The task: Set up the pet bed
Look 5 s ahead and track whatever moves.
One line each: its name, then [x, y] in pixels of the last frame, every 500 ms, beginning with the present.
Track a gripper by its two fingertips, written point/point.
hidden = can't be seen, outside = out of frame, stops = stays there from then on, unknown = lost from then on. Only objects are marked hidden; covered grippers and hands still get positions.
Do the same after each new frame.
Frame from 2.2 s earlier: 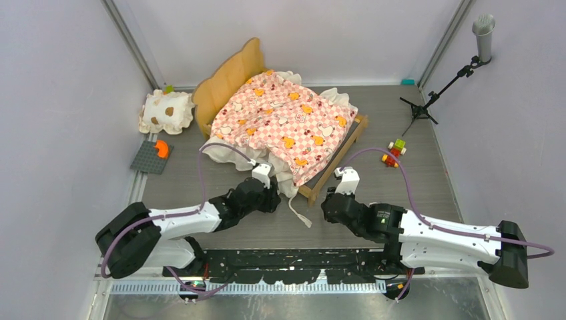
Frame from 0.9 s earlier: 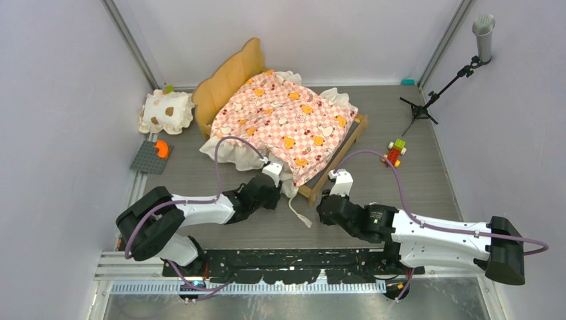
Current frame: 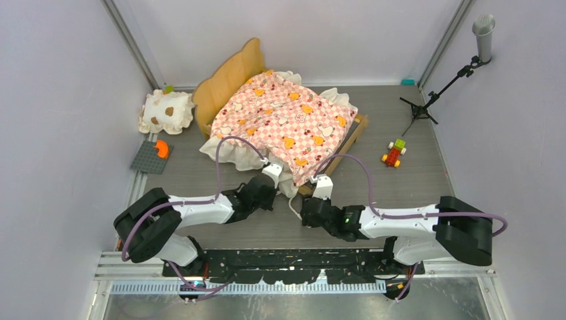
robot's left gripper: [273, 196]/[273, 196] [271, 197]/[272, 197] [269, 195]/[270, 196] [267, 193]/[267, 194] stops
robot's right gripper: [302, 213]/[311, 212] [295, 215]/[302, 213] [306, 218]/[306, 218] [324, 211]/[324, 211] [348, 204]/[348, 204] [326, 210]/[342, 210] [309, 214]/[327, 205] [307, 213]/[323, 204] [302, 216]/[313, 210] [304, 217]/[305, 217] [322, 209]/[322, 209]

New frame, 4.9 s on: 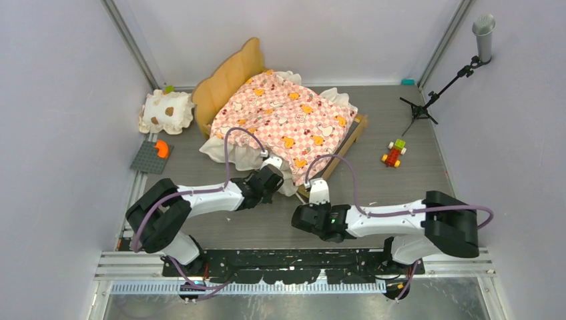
robot's left gripper: [266, 192]/[266, 192] [263, 189]/[263, 189] [263, 187]/[263, 187] [252, 189]/[263, 192] [252, 177]/[266, 180] [254, 179]/[267, 183] [254, 179]/[267, 183] [252, 181]/[265, 186] [286, 197]/[296, 206] [281, 171]/[297, 182] [244, 152]/[263, 157]
robot's right gripper: [316, 215]/[316, 215] [333, 206]/[333, 206] [338, 205]/[338, 205] [349, 197]/[362, 203] [338, 168]/[357, 176] [327, 139]/[345, 146] [331, 129]/[341, 134] [347, 119]/[347, 119] [347, 124]/[360, 129] [343, 137]/[357, 142] [306, 174]/[321, 176]

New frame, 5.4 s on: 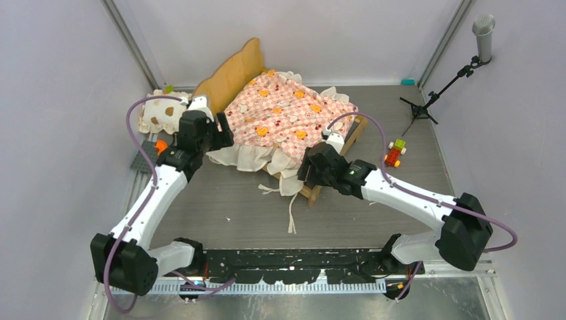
wooden pet bed frame: [279, 124] [279, 124] [279, 124] [282, 125] [282, 125] [283, 125] [288, 128] [293, 132] stops
pink checkered ruffled cushion: [283, 127] [283, 127] [284, 127] [288, 129] [288, 129] [289, 130] [295, 133] [302, 137] [307, 139] stops
robot's left gripper: [213, 138]/[233, 134] [223, 135]/[242, 130] [229, 129]/[230, 129] [219, 129]/[219, 129] [212, 122]/[222, 119] [221, 131]/[232, 128] [221, 131]/[233, 128] [234, 137]/[247, 135] [239, 161]/[255, 160] [241, 162]/[252, 161] [241, 158]/[242, 158]
robot's right gripper: [299, 173]/[315, 176] [302, 169]/[314, 172] [315, 175]/[315, 175] [324, 178]/[329, 179] [330, 174]/[344, 178] [321, 183]/[335, 187] [321, 187]/[327, 188] [353, 185]/[354, 185] [364, 185]/[365, 185] stops

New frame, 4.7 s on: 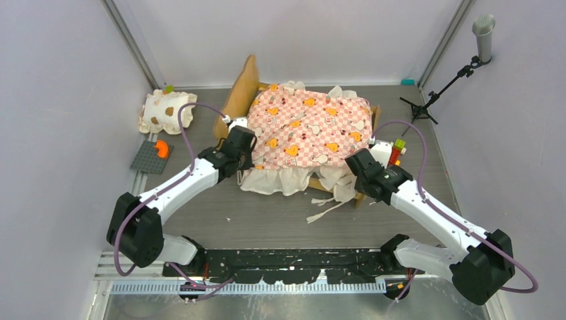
wooden pet bed frame: [297, 133] [297, 133] [297, 133] [297, 133] [295, 131] [291, 129] [288, 131] [286, 134] stops
pink checkered ruffled cushion: [308, 139] [307, 136] [304, 137] [304, 137] [302, 135] [297, 133] [292, 133] stops
robot's left gripper: [246, 161]/[247, 161] [237, 146]/[238, 146] [227, 141]/[241, 143] [211, 100]/[234, 101] [219, 118]/[237, 122] [225, 132]/[227, 132] [214, 151]/[219, 151] [211, 146]/[230, 148] [196, 145]/[217, 145] [180, 154]/[203, 154] [182, 160]/[206, 161]
robot's right gripper: [366, 185]/[367, 185] [366, 184]/[367, 184] [366, 184]/[367, 184] [365, 184]/[366, 184] [364, 179]/[365, 180] [367, 164]/[369, 164] [356, 145]/[363, 144] [361, 126]/[382, 128] [267, 171]/[283, 164] [237, 177]/[251, 168] [237, 179]/[246, 173]

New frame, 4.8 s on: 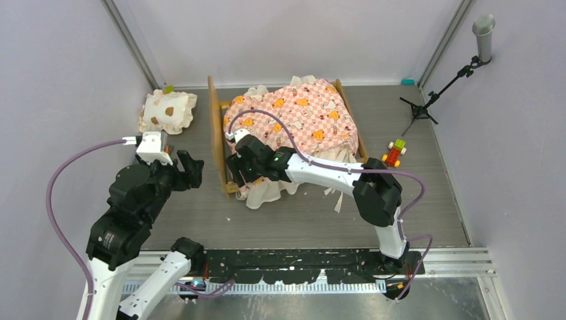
pink checkered ruffled cushion: [288, 135] [290, 133] [292, 131] [294, 130] [297, 129] stops
robot's left gripper: [180, 159]/[203, 159] [190, 160]/[213, 162] [215, 151]/[232, 158] [239, 159]/[249, 165] [252, 162]/[262, 166] [262, 164]/[274, 169] [268, 165]/[282, 170] [269, 170]/[280, 173] [273, 170]/[276, 170] [274, 159]/[275, 159] [266, 152]/[266, 152]
robot's right gripper: [235, 180]/[249, 171] [244, 173]/[244, 173] [268, 143]/[268, 143] [278, 135]/[278, 135] [291, 128]/[291, 128] [295, 127]/[295, 127] [295, 128]/[295, 128] [295, 128]/[295, 128] [295, 129]/[295, 129] [294, 129]/[298, 129] [305, 121]/[310, 121]

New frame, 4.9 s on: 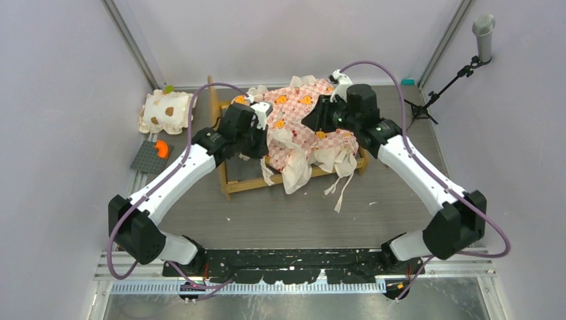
robot's left gripper: [267, 152]/[268, 152] [259, 153]/[260, 154] [263, 154]/[263, 155] [268, 154]/[268, 154] [271, 151]/[272, 152] [266, 150]/[273, 152] [269, 152]/[271, 153] [267, 155]/[267, 155] [254, 152]/[255, 152] [248, 149]/[249, 149] [244, 142]/[245, 142]
robot's right gripper: [303, 122]/[309, 121] [294, 146]/[297, 144] [270, 161]/[274, 159] [263, 159]/[268, 157] [264, 159]/[265, 158] [265, 160]/[265, 160] [269, 159]/[269, 159] [274, 158]/[274, 158] [281, 159]/[281, 159] [288, 159]/[288, 159] [292, 160]/[292, 160]

